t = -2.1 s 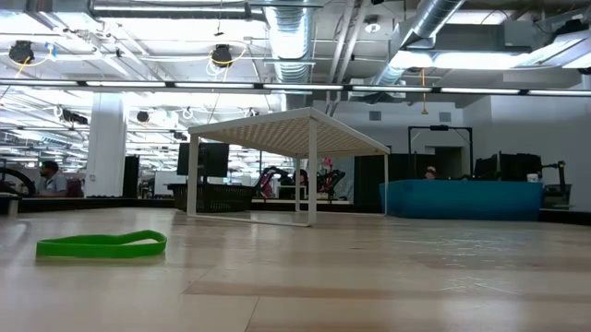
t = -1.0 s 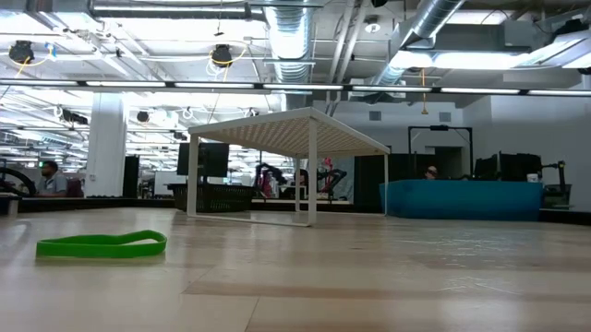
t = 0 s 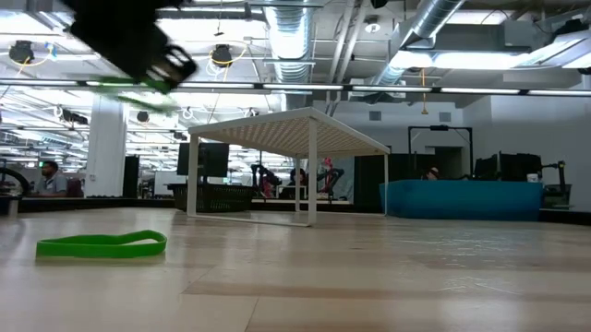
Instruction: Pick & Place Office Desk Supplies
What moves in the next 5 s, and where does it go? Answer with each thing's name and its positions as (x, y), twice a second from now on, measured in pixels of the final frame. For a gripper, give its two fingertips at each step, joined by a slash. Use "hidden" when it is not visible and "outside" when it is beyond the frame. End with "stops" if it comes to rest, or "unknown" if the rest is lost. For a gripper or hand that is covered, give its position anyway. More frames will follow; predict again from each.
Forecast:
green rubber band: (137, 98) (252, 86) hidden hidden hidden hidden hidden hidden hidden hidden hidden
robot's left gripper: (138, 80)/(138, 80) (260, 82)/(260, 82) (242, 148)/(242, 148) (225, 177)/(225, 177) (216, 180)/(221, 179) (207, 166)/(215, 165) (177, 98)/(176, 84) (67, 93)/(62, 68) outside outside outside

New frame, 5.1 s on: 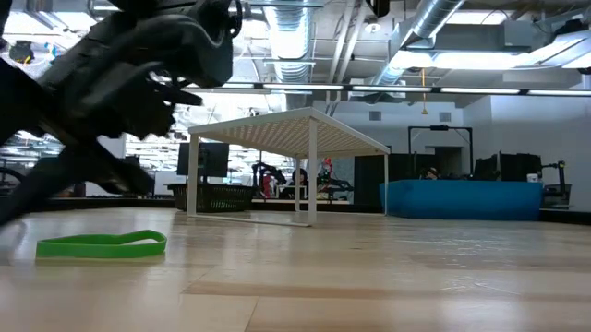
green rubber band: hidden hidden hidden hidden hidden (83, 44) (216, 37) hidden hidden hidden hidden
robot's left gripper: outside outside outside outside outside (102, 38)/(102, 38) (266, 34)/(266, 34) (240, 106)/(240, 106) (227, 171)/(227, 171) (218, 173)/(220, 173) (209, 177)/(217, 177)
robot's right gripper: outside outside outside outside outside outside (423, 44)/(422, 65) outside/(455, 16) (476, 24)/(468, 50) (465, 58)/(461, 80) (483, 66)/(468, 88)

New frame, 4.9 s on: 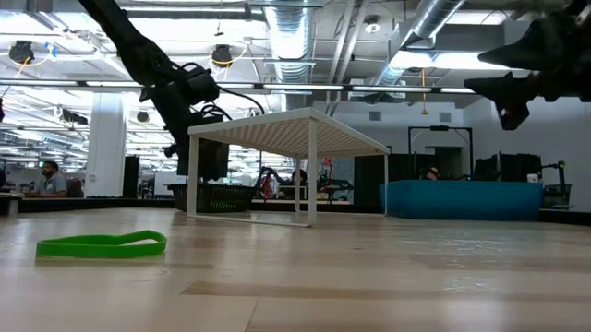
green rubber band: (102, 245) (102, 245) (102, 245) (102, 245) (102, 245) (101, 246) (131, 224) (217, 131) (233, 83) (212, 157) (217, 198)
robot's left gripper: (210, 178)/(217, 178) (205, 141)/(212, 139) (122, 91)/(120, 76) (132, 168)/(120, 150) (146, 218)/(135, 207) (139, 259)/(130, 256) (121, 265)/(120, 265) (300, 34)/(300, 34) (245, 81)/(245, 81) (225, 148)/(225, 148) (229, 174)/(229, 174)
robot's right gripper: (476, 61)/(464, 84) (491, 76)/(474, 98) (483, 75)/(468, 96) (476, 74)/(464, 94) (478, 88)/(466, 107) (479, 92)/(467, 110) (477, 93)/(466, 111) (468, 73)/(459, 94) (455, 72)/(452, 94) (453, 70)/(451, 92) (452, 75)/(451, 97)

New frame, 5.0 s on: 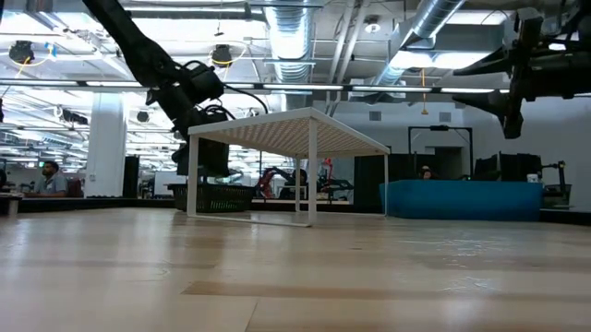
robot's left gripper: (229, 174)/(229, 174) (222, 174)/(228, 172) (222, 162)/(230, 159) (228, 71)/(233, 65) (236, 50)/(240, 43) (241, 46)/(244, 37) (242, 41)/(245, 32) (240, 45)/(244, 37) (238, 49)/(242, 41) stops
robot's right gripper: (452, 75)/(451, 97) (452, 76)/(451, 99) (451, 81)/(452, 103) (456, 53)/(456, 75) (455, 10)/(460, 24) (471, 80)/(467, 83) (478, 140)/(472, 146) (471, 182)/(464, 186) (465, 194)/(461, 198) (471, 217)/(470, 218) (472, 195)/(472, 195)

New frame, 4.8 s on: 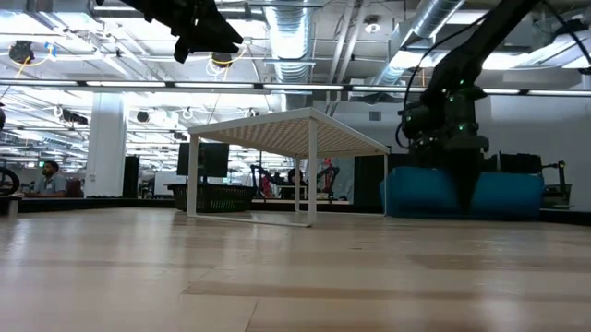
teal plastic bin: (461, 195) (478, 180) (525, 160) (521, 134) (475, 99) (420, 97) (387, 101) (361, 86) (342, 59) (323, 33) (310, 35)
robot's left gripper: (238, 49)/(242, 41) (238, 49)/(242, 41) (239, 47)/(243, 39) (239, 47)/(243, 38) (240, 44)/(243, 35) (224, 35)/(226, 26) (206, 24)/(207, 13) (202, 21)/(202, 10) (199, 24)/(200, 13) (196, 22)/(197, 10) (194, 10)/outside
robot's right gripper: (466, 207)/(466, 207) (480, 184)/(480, 184) (510, 163)/(510, 163) (507, 133)/(507, 133) (453, 94)/(453, 94) (396, 92)/(396, 92) (350, 90)/(350, 90) (334, 80)/(334, 80) (331, 60)/(331, 60) (340, 19)/(340, 19) (347, 30)/(347, 30)

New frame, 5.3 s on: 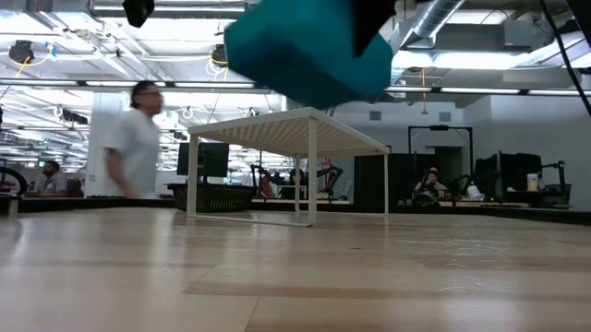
teal plastic bin: (308, 50) (309, 77) (308, 84) (306, 91) (304, 97) (302, 101) (311, 103) (319, 104) stops
robot's right gripper: (356, 55)/(356, 55) (360, 90)/(360, 90) (359, 86)/(355, 86) (358, 87)/(352, 88) (364, 91)/(358, 92) (360, 99)/(355, 100) (370, 84)/(366, 86) (322, 20)/(321, 24) (262, 10)/(265, 27) (252, 33)/(264, 50) (258, 80)/(272, 90)

